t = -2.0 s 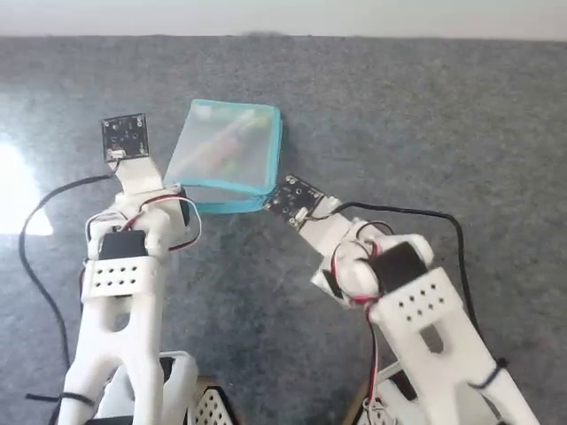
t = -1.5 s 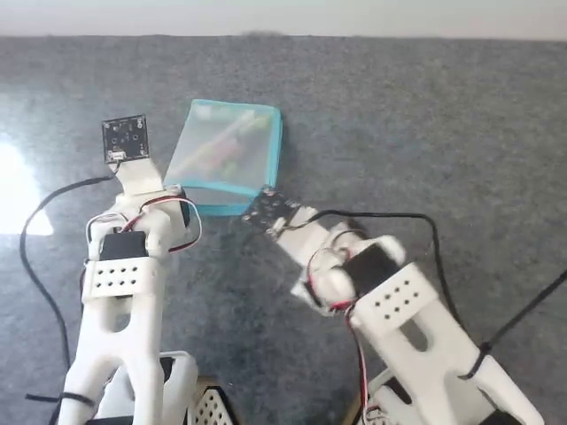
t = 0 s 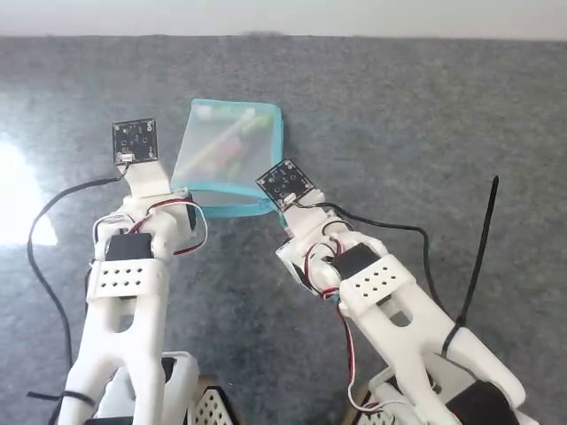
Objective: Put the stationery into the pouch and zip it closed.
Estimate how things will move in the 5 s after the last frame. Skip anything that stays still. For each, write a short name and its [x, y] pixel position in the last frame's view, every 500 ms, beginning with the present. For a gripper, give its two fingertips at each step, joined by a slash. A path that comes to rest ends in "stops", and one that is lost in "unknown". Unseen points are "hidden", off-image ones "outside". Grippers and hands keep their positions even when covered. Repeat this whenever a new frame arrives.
translucent blue zipper pouch: [229, 159] [229, 159] [233, 159] [237, 159] [237, 158] [237, 158] [237, 158] [237, 158] [239, 158] [249, 159] [284, 168]
left gripper: [169, 197]/[175, 197] [169, 197]/[175, 197] [176, 197]/[182, 197] [183, 198]/[189, 198] [184, 198]/[190, 198] [184, 198]/[190, 198] [184, 198]/[190, 198] [184, 198]/[190, 198] [186, 198]/[192, 198] [192, 199]/[198, 199] [204, 201]/[211, 202]
right gripper: [285, 228]/[304, 212] [286, 229]/[302, 214] [286, 231]/[303, 213] [285, 233]/[304, 213] [283, 236]/[303, 217] [287, 229]/[306, 213] [290, 223]/[305, 211] [292, 222]/[301, 214] [293, 219]/[298, 215] [283, 219]/[288, 214] [246, 230]/[250, 224]

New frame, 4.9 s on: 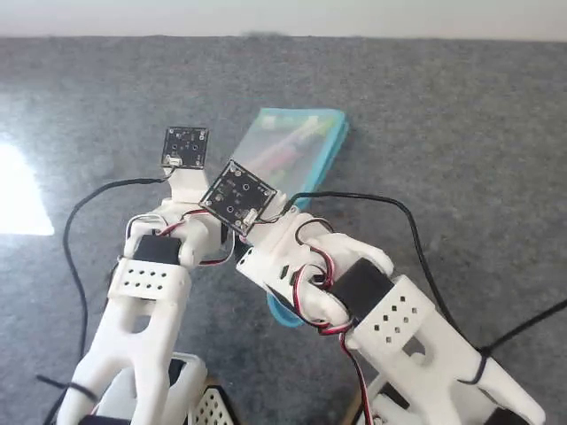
translucent blue zipper pouch: [280, 166] [299, 179] [307, 182] [308, 178] [308, 174] [289, 173] [273, 172] [273, 172] [270, 172] [266, 170] [261, 162]
left gripper: [203, 201]/[209, 202] [210, 202]/[217, 203] [215, 199]/[221, 200] [218, 194]/[224, 195] [221, 189]/[227, 189] [207, 187]/[214, 188] [197, 185]/[203, 186] [196, 185]/[203, 186] [192, 184]/[204, 185] [175, 181]/[210, 185] [164, 186]/[218, 197]
right gripper: [245, 226]/[250, 220] [246, 246]/[250, 240] [253, 249]/[257, 243] [263, 240]/[268, 234] [274, 231]/[279, 226] [271, 237]/[289, 201] [269, 239]/[298, 182] [268, 227]/[296, 190] [268, 215]/[280, 200] [271, 208]/[275, 203] [272, 195]/[277, 190]

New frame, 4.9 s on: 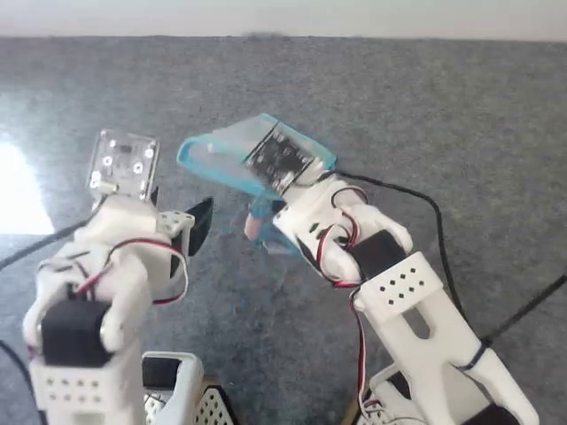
translucent blue zipper pouch: [261, 163] [260, 159] [259, 155] [251, 161] [245, 167] stops
left gripper: [158, 186]/[213, 197] [189, 188]/[241, 198] [221, 190]/[268, 199] [221, 192]/[235, 195] [197, 184]/[203, 185] [171, 181]/[177, 181] [171, 183]/[178, 183] [175, 185]/[181, 185] [176, 186]/[182, 187] [187, 179]/[194, 180] [200, 165]/[206, 166]
right gripper: [272, 197]/[277, 191] [272, 190]/[277, 185] [271, 183]/[276, 178] [266, 191]/[271, 186] [266, 203]/[274, 196] [281, 210]/[300, 190] [249, 229]/[270, 198] [229, 232]/[252, 199] [226, 232]/[249, 203] [239, 228]/[259, 201] [250, 213]/[269, 187]

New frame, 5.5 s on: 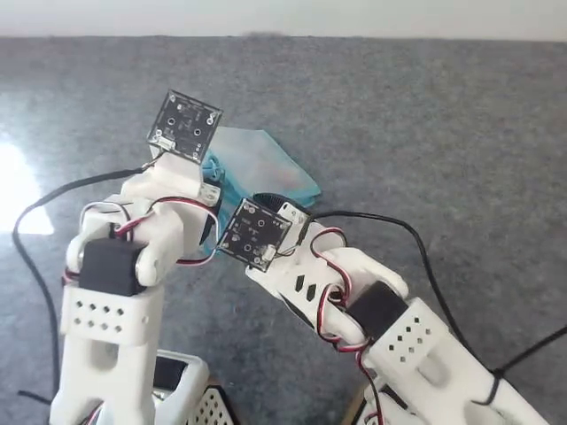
translucent blue zipper pouch: [243, 167] [241, 167] [238, 166] [238, 166] [239, 173] [258, 189] [277, 205] [286, 198] [293, 195] [294, 181] [295, 172]
left gripper: [200, 165]/[206, 166] [198, 165]/[204, 167] [192, 167]/[198, 168] [192, 168]/[198, 169] [190, 170]/[196, 172] [193, 176]/[200, 178] [197, 182]/[203, 184] [215, 183]/[221, 186] [221, 177]/[227, 180] [221, 154]/[227, 156] [240, 144]/[246, 146]
right gripper: [238, 218]/[253, 197] [237, 212]/[259, 183] [232, 204]/[252, 179] [232, 202]/[251, 178] [237, 213]/[248, 198] [250, 228]/[259, 217] [263, 243]/[269, 236] [248, 248]/[263, 227] [254, 252]/[267, 234] [270, 227]/[297, 197] [272, 211]/[304, 179]

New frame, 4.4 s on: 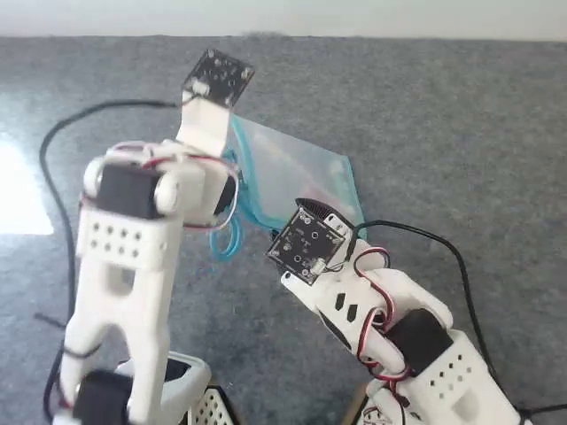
translucent blue zipper pouch: [293, 182] [295, 174] [296, 166] [294, 166] [291, 167] [288, 171] [283, 176] [283, 178] [287, 187] [303, 195] [307, 189]
left gripper: [217, 156]/[223, 158] [236, 146]/[242, 148] [255, 135]/[261, 138] [254, 135]/[260, 138] [252, 135]/[258, 137] [243, 135]/[250, 137] [229, 135]/[236, 136] [230, 138]/[237, 140] [206, 147]/[212, 149] [226, 158]/[232, 161] [228, 155]/[234, 158]
right gripper: [270, 230]/[296, 200] [272, 214]/[303, 182] [273, 198]/[310, 165] [273, 194]/[301, 168] [273, 190]/[292, 172] [269, 192]/[291, 170] [262, 197]/[295, 165] [267, 193]/[277, 183] [276, 200]/[283, 193] [252, 225]/[279, 192] [239, 244]/[261, 212]

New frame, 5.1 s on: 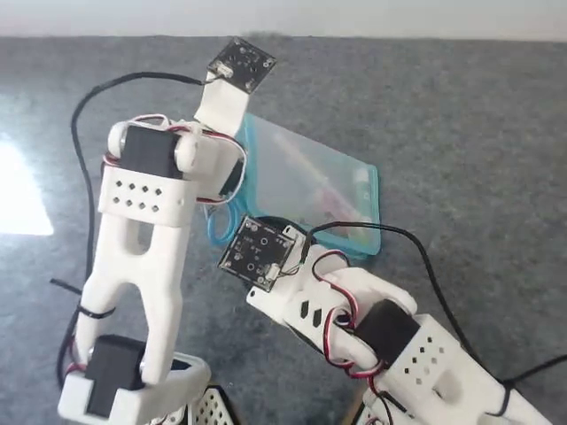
translucent blue zipper pouch: [307, 188] [310, 188] [315, 165] [320, 165] [325, 171] [335, 178] [311, 190] [309, 194] [307, 193] [303, 191] [302, 191]
left gripper: [228, 154]/[234, 157] [238, 158]/[245, 160] [253, 135]/[259, 138] [274, 117]/[281, 118] [297, 98]/[304, 99] [291, 148]/[297, 151] [291, 174]/[296, 179] [298, 185]/[304, 189] [297, 184]/[303, 188] [294, 182]/[299, 187] [288, 178]/[294, 182]
right gripper: [237, 248]/[257, 217] [244, 230]/[267, 202] [271, 213]/[304, 184] [307, 196]/[343, 172] [346, 179]/[384, 162] [362, 192]/[397, 176] [345, 210]/[387, 184] [326, 209]/[369, 175] [319, 203]/[356, 171] [315, 199]/[341, 174] [314, 203]/[329, 190]

